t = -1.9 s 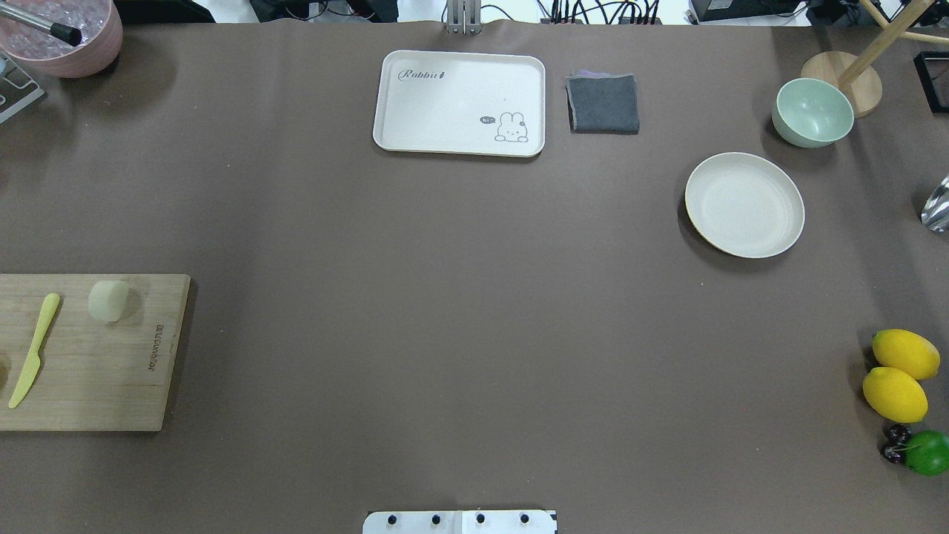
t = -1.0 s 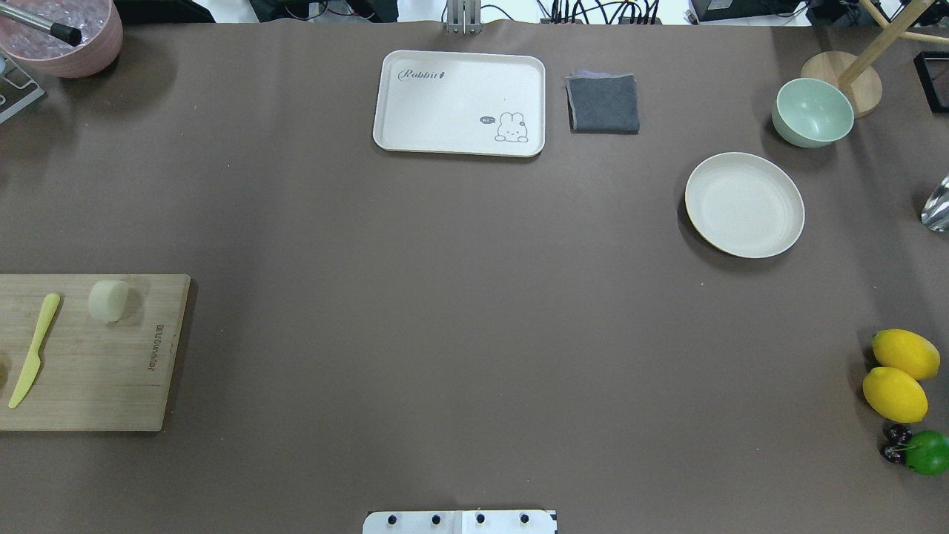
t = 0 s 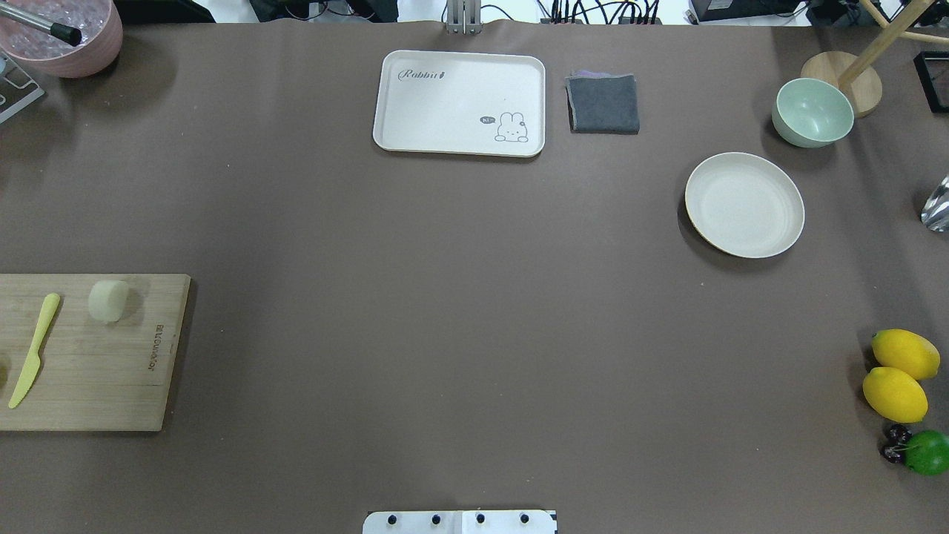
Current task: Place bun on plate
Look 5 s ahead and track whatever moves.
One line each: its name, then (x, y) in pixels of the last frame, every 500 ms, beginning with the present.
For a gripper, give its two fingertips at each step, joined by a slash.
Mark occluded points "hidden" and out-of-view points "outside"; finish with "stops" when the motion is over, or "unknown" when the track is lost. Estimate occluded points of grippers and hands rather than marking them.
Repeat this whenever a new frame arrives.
round white plate: (744, 205) (744, 205) (744, 205) (744, 205) (744, 205) (744, 205) (744, 205) (715, 203) (635, 202) (544, 242) (480, 274)
robot's left gripper: outside outside outside outside outside outside outside outside outside outside/(22, 222) (42, 297)/(93, 297)
robot's right gripper: outside outside outside (841, 183)/(891, 183) (803, 198)/(848, 199) (792, 207)/(830, 207) (785, 211)/(812, 210) (783, 203)/(786, 203) (678, 200)/(680, 200) (575, 250)/(578, 251) (538, 283)/(541, 283)

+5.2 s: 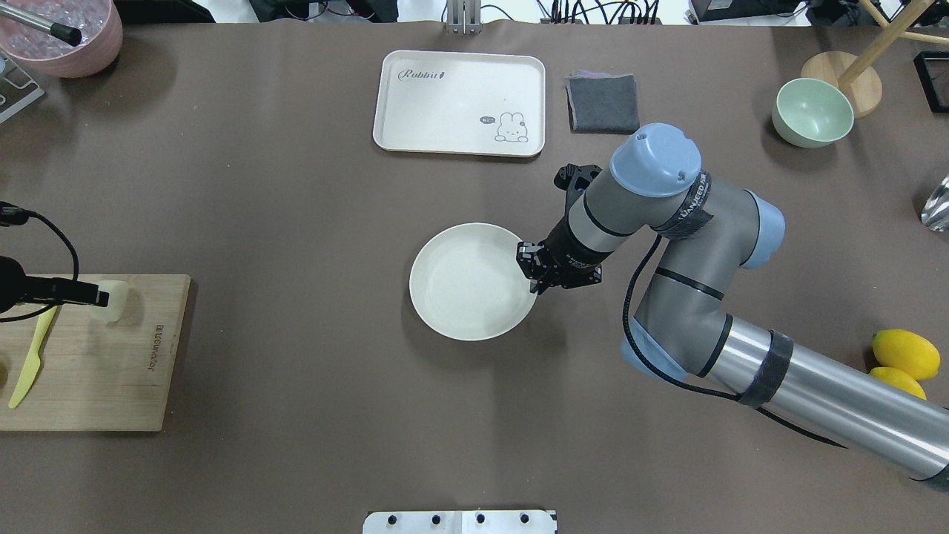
pale steamed bun: (108, 300) (108, 300) (159, 274) (216, 246) (285, 226) (423, 252) (468, 281) (473, 291) stops
robot's left gripper: (61, 300)/(111, 301) (92, 298)/(135, 300) (114, 300)/(127, 301) (156, 275)/(165, 276) (290, 222)/(300, 221) (418, 252)/(429, 251) (465, 280)/(477, 279) (468, 294)/(484, 292) (453, 289)/(499, 285) (349, 233)/(405, 235) (98, 188)/(153, 201)
robot's right gripper: (534, 288)/(537, 288) (533, 290)/(538, 291) (518, 273)/(554, 283) (532, 233)/(583, 251) (600, 194)/(650, 211) (706, 182)/(756, 189) (769, 191)/(819, 194) (782, 198)/(832, 201) (786, 197)/(836, 200) (830, 179)/(882, 178) (930, 168)/outside

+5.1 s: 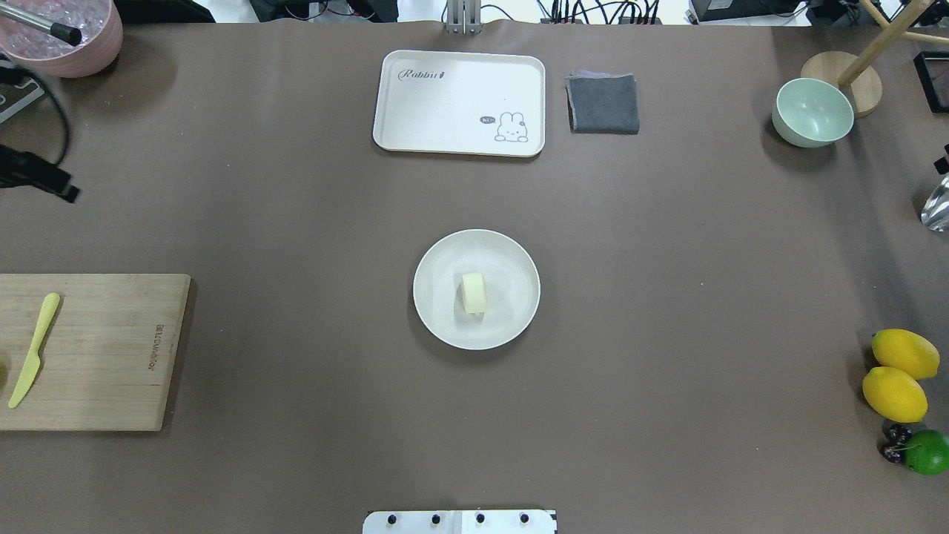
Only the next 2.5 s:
robot's left gripper: (43, 186)/(97, 200) outside outside outside outside outside
robot's right gripper: (939, 169)/outside outside outside stops

